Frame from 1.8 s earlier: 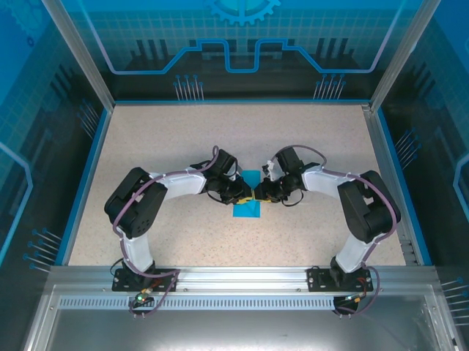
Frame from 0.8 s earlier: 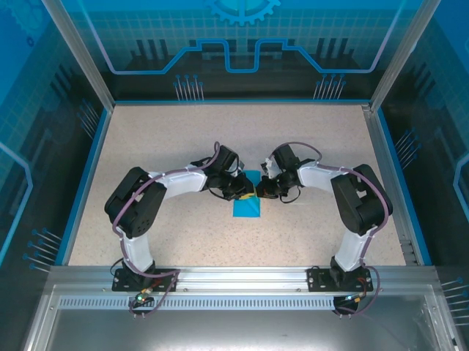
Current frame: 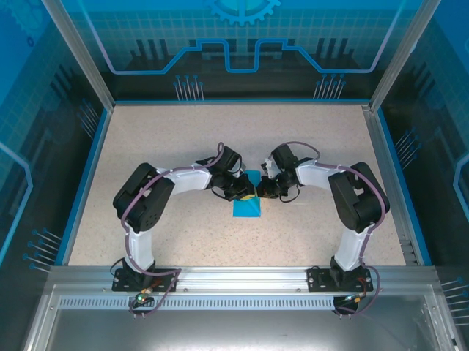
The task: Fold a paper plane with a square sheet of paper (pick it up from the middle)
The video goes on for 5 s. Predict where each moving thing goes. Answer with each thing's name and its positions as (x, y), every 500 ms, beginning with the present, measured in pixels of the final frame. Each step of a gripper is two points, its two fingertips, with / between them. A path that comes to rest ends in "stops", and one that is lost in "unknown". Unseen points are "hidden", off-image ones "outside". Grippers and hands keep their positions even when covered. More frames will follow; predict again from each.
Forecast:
robot's right gripper: (258, 196)/(258, 196) (258, 196)/(259, 196) (258, 197)/(259, 197) (258, 196)/(259, 196) (257, 196)/(259, 196) (257, 189)/(261, 189) (260, 194)/(262, 195) (260, 196)/(262, 196) (253, 207)/(254, 207) (254, 210)/(256, 210) (257, 213)/(259, 213)

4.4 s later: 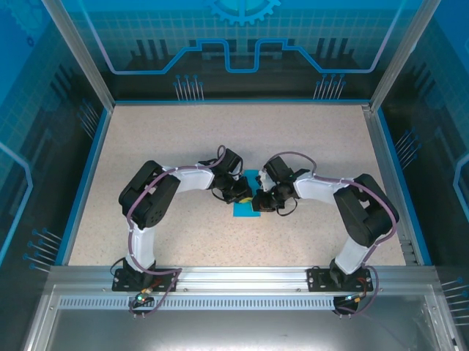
robot's left gripper: (249, 200)/(250, 199) (249, 200)/(250, 199) (249, 199)/(250, 199) (249, 200)/(250, 199) (249, 200)/(250, 199) (246, 196)/(248, 196) (244, 194)/(245, 194) (243, 193)/(244, 193) (243, 194)/(245, 193) (246, 190)/(249, 189) (250, 199)/(251, 199)
robot's right gripper: (253, 210)/(255, 210) (257, 213)/(259, 213) (258, 213)/(259, 213) (258, 215)/(259, 215) (255, 212)/(256, 212) (256, 212)/(257, 212) (256, 212)/(257, 213) (253, 190)/(253, 191) (254, 206)/(254, 206) stops

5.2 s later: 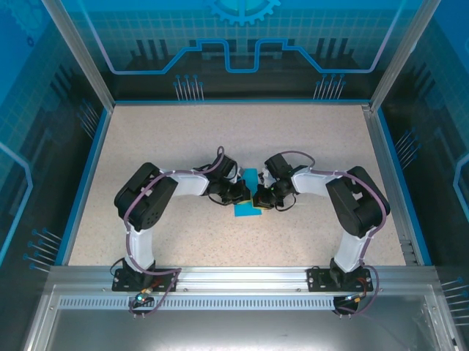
robot's left gripper: (249, 201)/(250, 200) (245, 198)/(246, 198) (234, 191)/(235, 191) (242, 188)/(243, 188) (242, 197)/(243, 197) (242, 197)/(242, 197) (242, 197)/(242, 197) (241, 196)/(243, 196) (238, 191)/(246, 187) (237, 196)/(244, 192) (237, 197)/(244, 192)
robot's right gripper: (255, 207)/(255, 207) (256, 208)/(256, 208) (256, 208)/(256, 208) (256, 208)/(256, 208) (256, 207)/(256, 207) (249, 199)/(249, 199) (254, 208)/(254, 208) (267, 213)/(268, 213) (256, 186)/(264, 187) (249, 186)/(255, 187) (254, 190)/(256, 190)

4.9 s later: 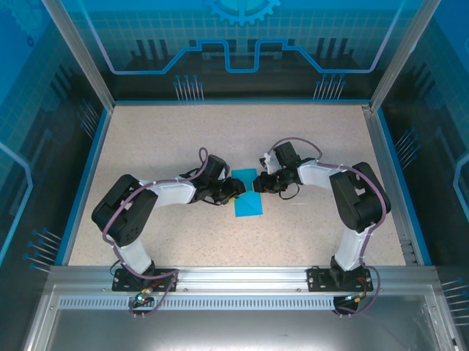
blue folded paper: (246, 192) (246, 192) (247, 192) (243, 184) (210, 162) (211, 162) (222, 169) (230, 173) (238, 177) (237, 180) (245, 188)
robot's left gripper: (237, 196)/(244, 192) (238, 199)/(245, 194) (244, 195)/(247, 193) (241, 185)/(241, 185) (210, 157)/(210, 157) (219, 171)/(219, 171) (233, 179)/(235, 180) (244, 175)/(258, 177) (191, 179)/(211, 169) (174, 186)/(194, 173) (179, 184)/(198, 169)
robot's right gripper: (253, 190)/(256, 190) (257, 189)/(259, 189) (256, 189)/(260, 190) (268, 168)/(286, 172) (285, 172)/(308, 177) (292, 173)/(316, 180) (300, 175)/(323, 184) (294, 172)/(317, 181) (232, 157)/(254, 159) (211, 170)/(230, 171) (218, 189)/(235, 184)

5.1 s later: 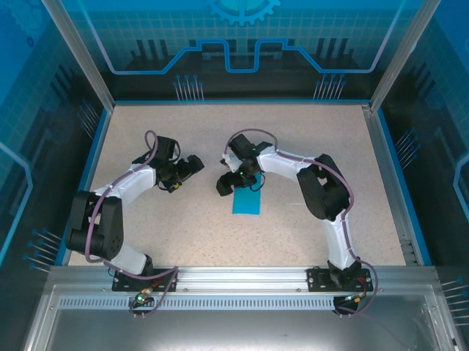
robot's left gripper: (181, 183)/(200, 169) (211, 179)/(226, 169) (239, 179)/(248, 173) (240, 179)/(249, 173) (241, 178)/(250, 172) (242, 182)/(250, 177) (240, 188)/(248, 183) stops
robot's right gripper: (222, 193)/(238, 187) (243, 184)/(262, 185) (256, 201)/(270, 208) (254, 206)/(262, 211) (260, 212)/(261, 212) (263, 211)/(263, 211) (256, 204)/(258, 205) (245, 197)/(246, 198) stops

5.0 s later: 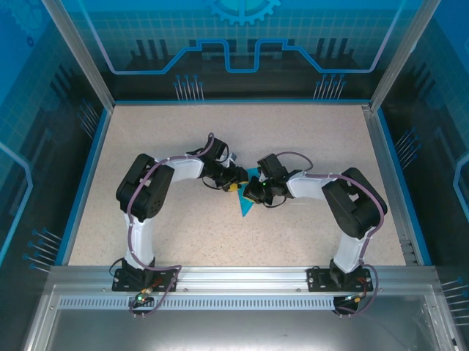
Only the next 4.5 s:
robot's left gripper: (240, 187)/(248, 183) (240, 187)/(248, 183) (240, 188)/(248, 183) (240, 187)/(247, 182) (226, 171)/(234, 166) (224, 179)/(232, 174) (235, 187)/(238, 186) (241, 194)/(241, 194) (240, 197)/(240, 197) (239, 197)/(239, 197)

